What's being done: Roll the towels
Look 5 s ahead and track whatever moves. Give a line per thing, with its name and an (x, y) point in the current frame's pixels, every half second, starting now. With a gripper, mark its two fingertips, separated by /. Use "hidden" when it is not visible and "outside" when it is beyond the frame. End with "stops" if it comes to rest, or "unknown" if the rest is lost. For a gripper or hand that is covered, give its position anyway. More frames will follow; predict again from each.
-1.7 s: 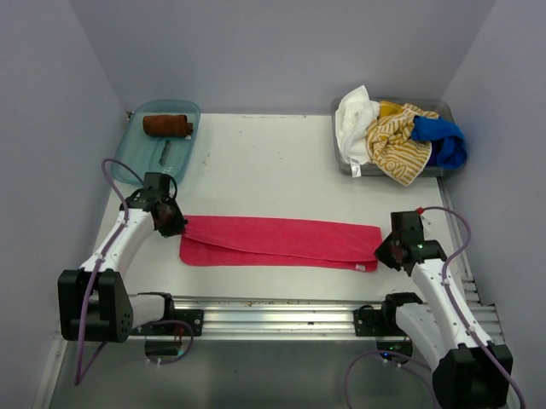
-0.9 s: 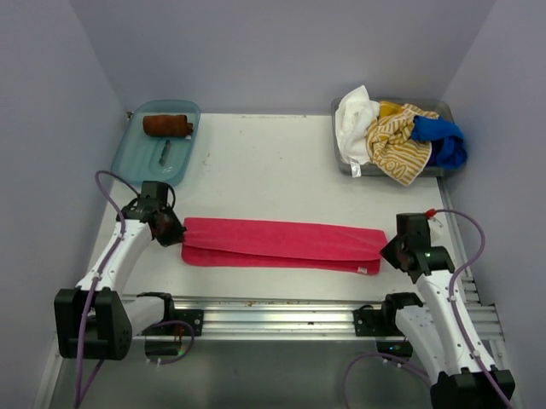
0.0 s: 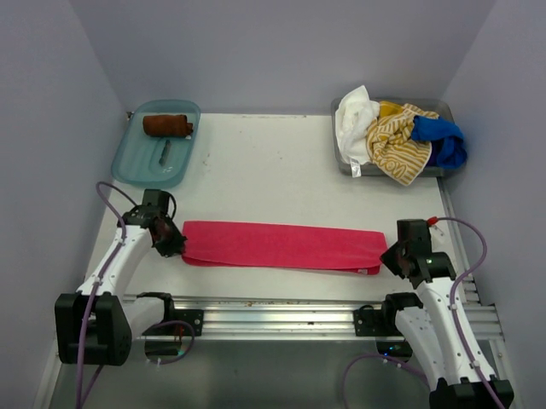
red towel: (282, 247) (282, 248) (282, 245) (281, 240) (281, 238) (281, 238) (278, 237) (270, 235) (258, 232) (255, 229) (266, 228)
robot's left gripper: (182, 251)/(183, 251) (180, 232)/(192, 222) (200, 233)/(210, 227) (199, 225)/(210, 218) (183, 220)/(196, 212) (174, 240)/(184, 232) (186, 236)/(186, 236) (177, 213)/(177, 213) (164, 188)/(164, 188) (165, 186)/(165, 186) (210, 177)/(210, 177)
robot's right gripper: (385, 260)/(385, 261) (380, 248)/(383, 251) (373, 238)/(373, 239) (370, 228)/(371, 228) (374, 231)/(379, 234) (375, 233)/(381, 236) (376, 233)/(381, 236) (377, 238)/(383, 241) (361, 244)/(371, 250) (340, 241)/(349, 244) (343, 242)/(345, 242)

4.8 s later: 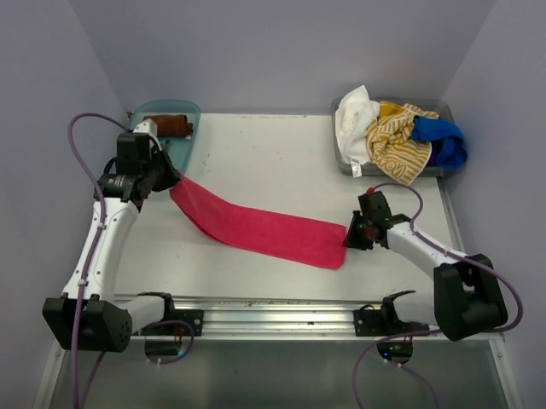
red towel: (257, 228) (272, 230) (284, 234) (289, 236) (291, 237) stops
robot's left gripper: (181, 176)/(181, 176) (243, 187)/(243, 187) (294, 206)/(294, 206) (317, 210)/(317, 210) (325, 224)/(325, 224) (334, 226)/(334, 226) (336, 228)/(336, 228) (340, 232)/(340, 232) (331, 229)/(350, 231) (286, 201)/(301, 201) (261, 227)/(275, 225)
robot's right gripper: (344, 243)/(347, 244) (342, 240)/(343, 240) (342, 239)/(343, 239) (342, 239)/(343, 239) (342, 239)/(343, 239) (342, 239)/(343, 239) (342, 239)/(343, 239) (342, 239)/(343, 239) (350, 238)/(356, 241) (334, 230)/(343, 233) (326, 230)/(337, 235)

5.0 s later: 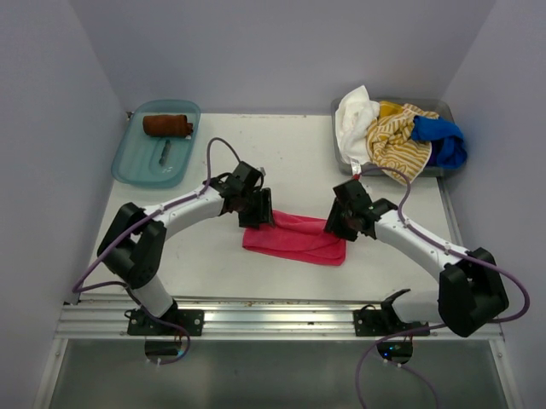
robot's right gripper: (326, 230)/(337, 235) (325, 235)/(333, 237) (331, 231)/(331, 231) (325, 233)/(335, 236) (318, 235)/(328, 239) (318, 234)/(326, 237) (326, 235)/(326, 235) (331, 247)/(335, 248) (332, 245)/(344, 250) (335, 249)/(343, 253) (336, 249)/(347, 255)

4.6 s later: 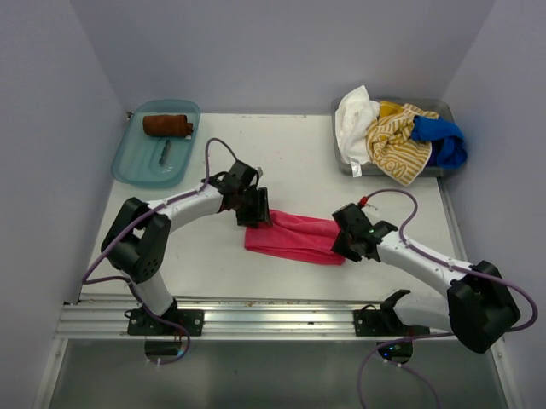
robot's left gripper: (259, 226)/(271, 224) (252, 233)/(264, 231) (242, 238)/(257, 237) (249, 246)/(250, 246) (250, 246)/(250, 246) (250, 246)/(250, 246) (250, 246)/(250, 246) (249, 245)/(249, 245) (247, 242)/(249, 242) (253, 225)/(258, 224) (256, 231)/(260, 230)
robot's right gripper: (335, 249)/(343, 253) (336, 252)/(347, 257) (336, 253)/(344, 257) (339, 255)/(339, 255) (339, 248)/(342, 250) (340, 250)/(340, 250) (344, 247)/(344, 247) (344, 256)/(344, 256) (345, 246)/(352, 249) (332, 225)/(341, 228) (336, 226)/(336, 226)

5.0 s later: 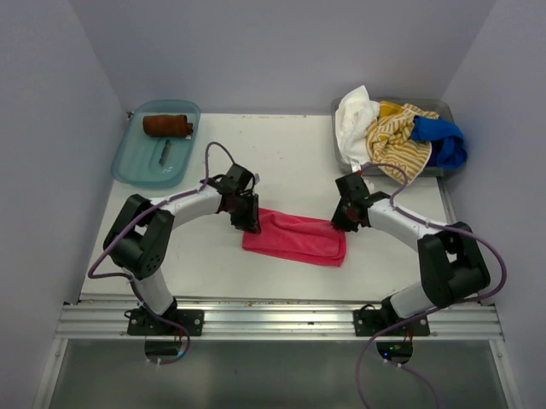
robot's left gripper: (256, 231)/(260, 230) (257, 233)/(260, 232) (258, 233)/(261, 232) (257, 233)/(261, 232) (257, 233)/(261, 232) (257, 233)/(261, 232) (257, 232)/(260, 232) (257, 231)/(260, 231) (263, 212)/(266, 211) (256, 213)/(259, 213) (254, 206)/(257, 205)
robot's right gripper: (336, 226)/(336, 226) (345, 214)/(345, 214) (347, 220)/(356, 225) (334, 235)/(341, 238) (334, 241)/(338, 243) (338, 237)/(338, 237) (341, 245)/(341, 245) (341, 256)/(348, 259) (338, 227)/(340, 227) (343, 230)/(344, 230) (330, 224)/(334, 225)

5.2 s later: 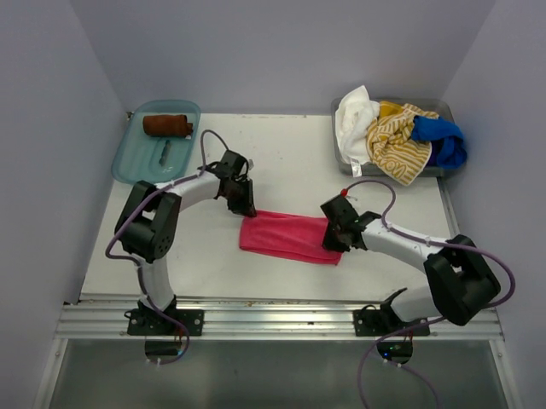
red towel: (290, 237) (279, 223) (275, 220) (272, 218) (273, 218) (273, 218) (273, 218) (274, 216) (274, 212) (273, 208) (273, 207)
robot's left gripper: (252, 216)/(255, 216) (236, 252)/(240, 252) (242, 238)/(247, 238) (244, 245)/(248, 244) (247, 239)/(252, 239) (236, 256)/(246, 256) (243, 259)/(249, 259) (247, 258)/(247, 258) (249, 244)/(249, 244) (251, 227)/(251, 227) (244, 225)/(254, 224)
robot's right gripper: (324, 245)/(328, 246) (300, 204)/(304, 204) (292, 199)/(298, 199) (292, 218)/(297, 218) (296, 205)/(304, 204) (287, 256)/(299, 255) (279, 260)/(290, 260) (287, 261)/(288, 261) (290, 250)/(290, 250) (292, 230)/(292, 230) (291, 226)/(296, 226)

